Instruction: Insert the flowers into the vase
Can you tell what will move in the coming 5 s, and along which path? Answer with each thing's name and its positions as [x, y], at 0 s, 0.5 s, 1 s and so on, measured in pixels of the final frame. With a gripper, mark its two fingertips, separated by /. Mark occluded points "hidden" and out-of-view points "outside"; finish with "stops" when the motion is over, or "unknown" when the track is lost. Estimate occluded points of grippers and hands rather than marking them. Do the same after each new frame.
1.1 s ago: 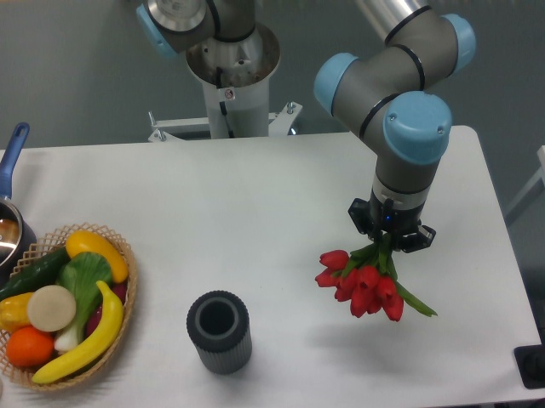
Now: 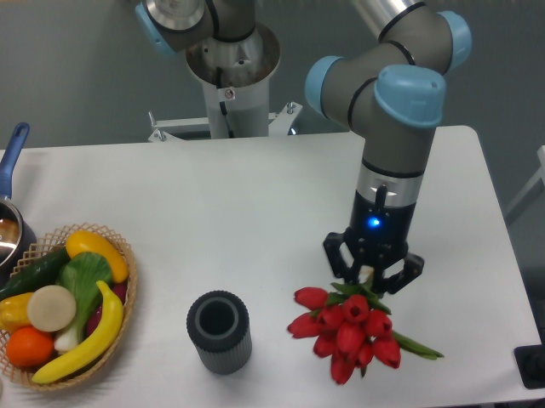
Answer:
red tulip bouquet: [353, 328] [307, 328] [250, 310] [195, 290] [170, 282] [175, 286] [178, 292] [182, 299] [182, 305] [186, 306] [193, 303]
gripper: [359, 292]/[372, 295] [313, 298]/[329, 303] [263, 288]/[278, 297] [217, 273]/[230, 286] [197, 269]/[208, 284] [200, 272]/[211, 287] [202, 277]/[212, 290] [203, 281]/[214, 294] [205, 288]/[215, 300] [201, 285]/[221, 311] [191, 274]/[230, 325]

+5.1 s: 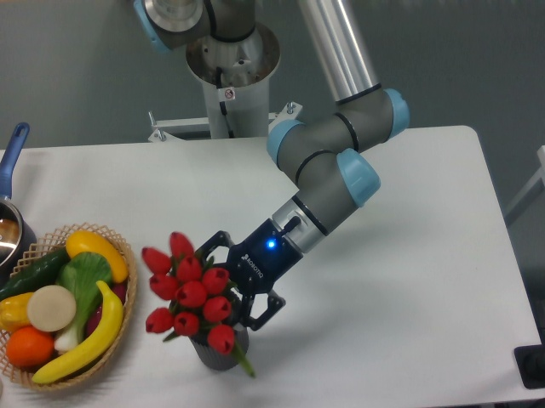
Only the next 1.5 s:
red tulip bouquet: [194, 303] [210, 309] [223, 314] [223, 314]
gripper: [189, 272]/[232, 328] [205, 267]/[247, 323] [227, 264]/[270, 316] [250, 269]/[297, 309]

